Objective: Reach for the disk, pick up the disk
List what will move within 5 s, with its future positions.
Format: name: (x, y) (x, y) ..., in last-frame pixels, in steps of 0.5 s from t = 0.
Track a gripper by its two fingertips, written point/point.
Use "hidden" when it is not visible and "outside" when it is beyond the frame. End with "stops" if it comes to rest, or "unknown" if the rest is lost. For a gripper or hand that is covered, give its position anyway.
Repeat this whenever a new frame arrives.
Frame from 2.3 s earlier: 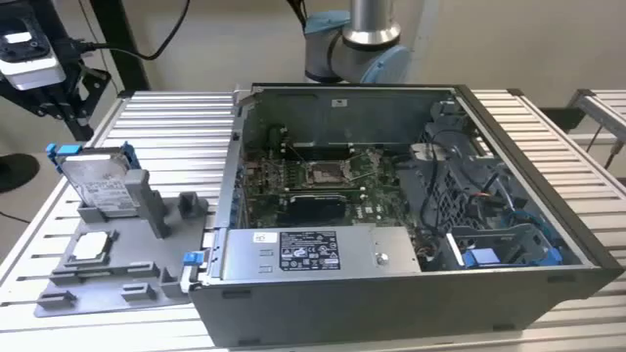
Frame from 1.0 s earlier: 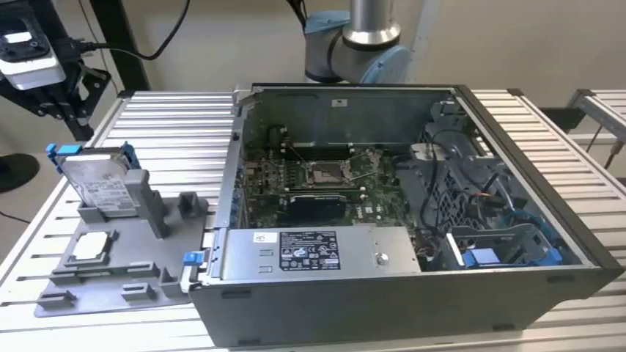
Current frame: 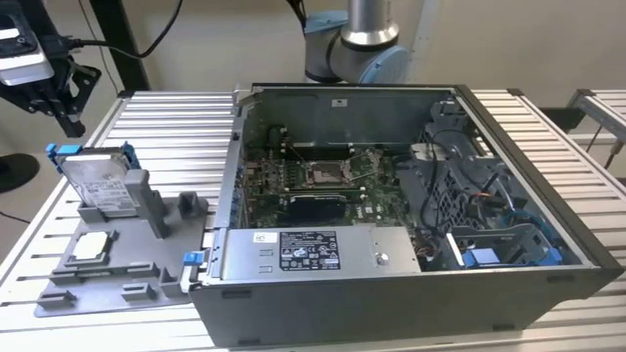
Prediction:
black robot gripper: (72, 136)/(79, 134) (66, 135)/(73, 133) (61, 134)/(68, 132) (59, 134)/(66, 132) (57, 133)/(63, 131) (55, 133)/(61, 131) stops

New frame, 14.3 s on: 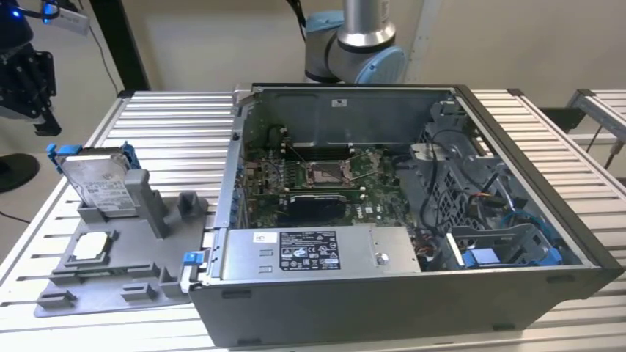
black robot gripper: (48, 135)/(53, 131) (44, 139)/(56, 127) (42, 142)/(58, 124) (41, 142)/(58, 124) (41, 143)/(59, 123) (40, 143)/(59, 123) (40, 144)/(60, 123) (42, 146)/(61, 125) (43, 148)/(62, 127) (45, 150)/(64, 129) (47, 152)/(65, 131)

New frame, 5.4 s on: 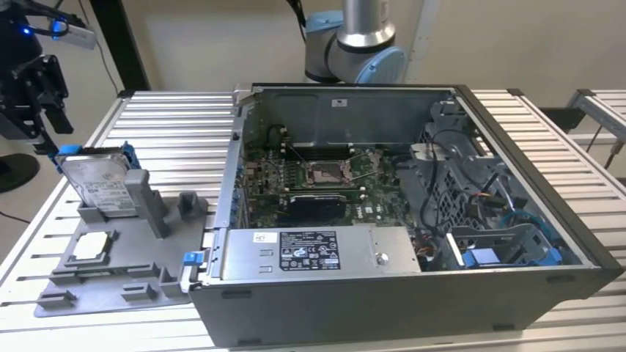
black robot gripper: (48, 154)/(66, 133) (50, 156)/(67, 135) (53, 159)/(70, 137) (56, 162)/(72, 141) (59, 165)/(75, 144) (62, 168)/(78, 147) (66, 171)/(80, 151) (68, 174)/(83, 153) (71, 176)/(86, 157) (74, 179)/(89, 160) (77, 182)/(91, 162)

